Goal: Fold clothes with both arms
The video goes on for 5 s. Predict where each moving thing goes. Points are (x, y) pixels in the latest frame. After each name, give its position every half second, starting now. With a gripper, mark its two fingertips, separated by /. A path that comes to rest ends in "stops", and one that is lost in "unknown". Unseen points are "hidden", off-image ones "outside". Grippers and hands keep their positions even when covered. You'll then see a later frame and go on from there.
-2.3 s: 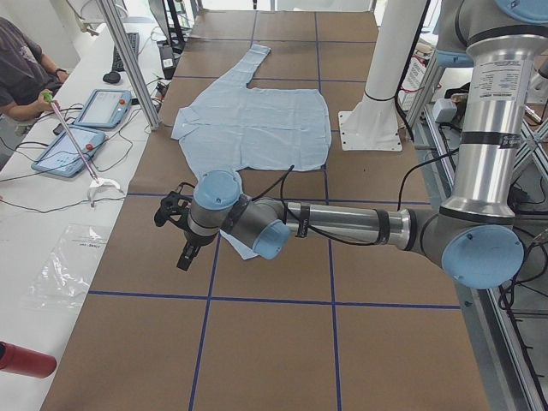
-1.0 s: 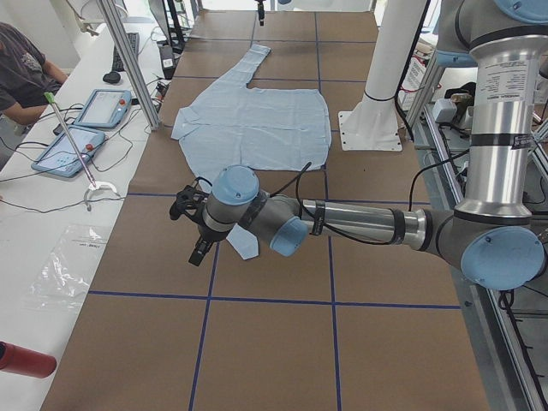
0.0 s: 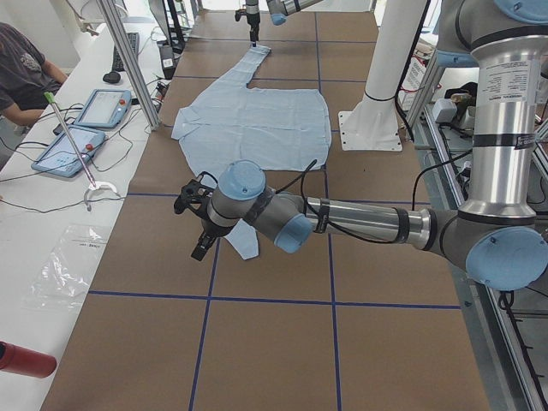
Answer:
robot's left gripper: (198, 254)/(214, 228) (197, 251)/(214, 225) (197, 249)/(214, 223) (199, 246)/(216, 221) (200, 245)/(217, 220) (199, 242)/(217, 217) (200, 241)/(217, 216) (201, 241)/(218, 216) (202, 242)/(219, 217) (205, 243)/(222, 218) (209, 245)/(224, 220)
robot's right gripper: (255, 47)/(257, 41) (252, 47)/(254, 41) (252, 47)/(254, 41) (254, 48)/(255, 44) (252, 46)/(252, 46) (247, 45)/(247, 45) (240, 54)/(240, 54) (229, 72)/(229, 72) (217, 100)/(218, 100) (214, 123)/(214, 123) (213, 133)/(221, 131)

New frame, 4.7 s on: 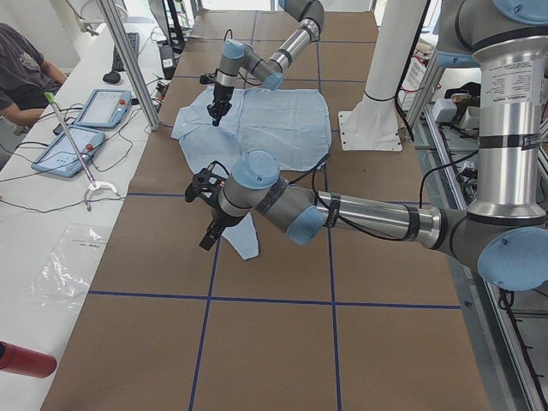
robot's left gripper: (205, 244)/(222, 219) (214, 244)/(228, 219) (230, 254)/(238, 230) (239, 260)/(242, 237) (243, 259)/(246, 239) (245, 252)/(246, 247) (246, 226)/(246, 225) (225, 166)/(225, 166) (223, 107)/(223, 107) (234, 89)/(232, 84) (240, 82)/(235, 64)
robot's right gripper: (215, 126)/(215, 126) (213, 134)/(224, 131) (214, 125)/(228, 122) (215, 115)/(228, 113) (215, 114)/(228, 112) (215, 114)/(228, 112) (216, 111)/(229, 109) (221, 81)/(231, 79) (223, 50)/(231, 48) stops

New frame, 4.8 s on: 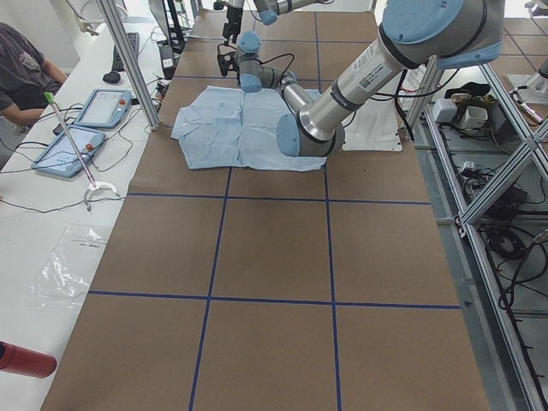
robot's left gripper: (239, 85)/(235, 71) (245, 81)/(240, 61) (250, 101)/(247, 80) (244, 118)/(244, 96) (247, 119)/(247, 98) (247, 120)/(247, 98) (247, 120)/(247, 98) (247, 120)/(247, 98) (260, 127)/(256, 106) (304, 154)/(298, 136) (319, 170)/(312, 155)
robot's right gripper: (226, 47)/(233, 45) (235, 64)/(243, 61) (257, 81)/(266, 78) (285, 87)/(295, 83) (293, 89)/(302, 83) (307, 96)/(315, 90) (308, 96)/(316, 89) (310, 94)/(314, 91) (312, 90)/(312, 90) stops

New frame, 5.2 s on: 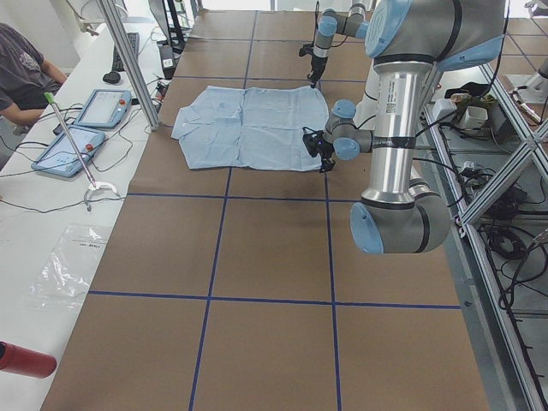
light blue shirt: (254, 129) (254, 129) (254, 129) (259, 124) (263, 119) (268, 116) (271, 114) (270, 113) (263, 118) (257, 123) (255, 125)
robot's left gripper: (320, 172)/(313, 158) (320, 171)/(315, 160) (321, 165)/(321, 165) (322, 154)/(322, 154) (329, 128)/(329, 128) (336, 111)/(336, 111) (343, 100)/(343, 100) (327, 86)/(326, 86) (290, 104)/(290, 104) (260, 117)/(260, 117) (235, 141)/(235, 140)
robot's right gripper: (312, 88)/(312, 88) (312, 88)/(312, 88) (312, 88)/(312, 88) (313, 85)/(313, 84) (322, 67)/(322, 67) (332, 54)/(332, 54) (335, 48)/(335, 48) (312, 33)/(312, 33) (280, 40)/(280, 40) (261, 58)/(261, 58) (247, 76)/(247, 76)

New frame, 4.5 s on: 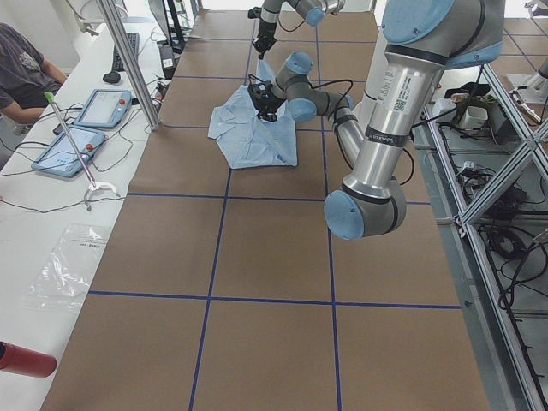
robot's left gripper: (259, 118)/(259, 118) (234, 141)/(234, 141) (221, 156)/(221, 156) (220, 160)/(220, 160) (218, 160)/(217, 155) (223, 156)/(220, 136) (226, 151)/(223, 131) (227, 151)/(224, 130) (228, 154)/(226, 133) (229, 152)/(226, 131) (230, 148)/(228, 127)
robot's right gripper: (260, 59)/(261, 59) (246, 76)/(246, 76) (238, 81)/(238, 81) (234, 83)/(234, 83) (230, 84)/(237, 82) (246, 75)/(258, 72) (266, 81)/(278, 77) (274, 89)/(286, 84) (278, 92)/(285, 90) (282, 90)/(282, 90) (296, 85)/(296, 85)

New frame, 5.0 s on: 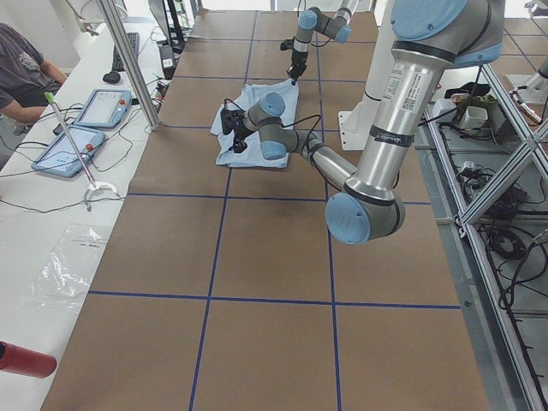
light blue shirt: (257, 125) (279, 120) (301, 114) (301, 114) (301, 114) (301, 114) (301, 114) (299, 115) (282, 123) (260, 131) (260, 131)
robot's left gripper: (230, 149)/(227, 128) (240, 137)/(237, 115) (258, 137)/(253, 117) (286, 146)/(278, 128) (295, 150)/(286, 133) (298, 154)/(291, 139) (297, 156)/(291, 144) (285, 154)/(285, 154) (230, 150)/(230, 149) (198, 140)/(198, 137) (221, 141)/(220, 124)
robot's right gripper: (293, 85)/(294, 85) (330, 85)/(330, 85) (353, 84)/(354, 82) (315, 74)/(326, 68) (289, 67)/(301, 62) (284, 71)/(296, 66) (284, 73)/(295, 67) (283, 75)/(294, 69) (281, 74)/(293, 68) (278, 75)/(290, 70) (281, 91)/(292, 85)

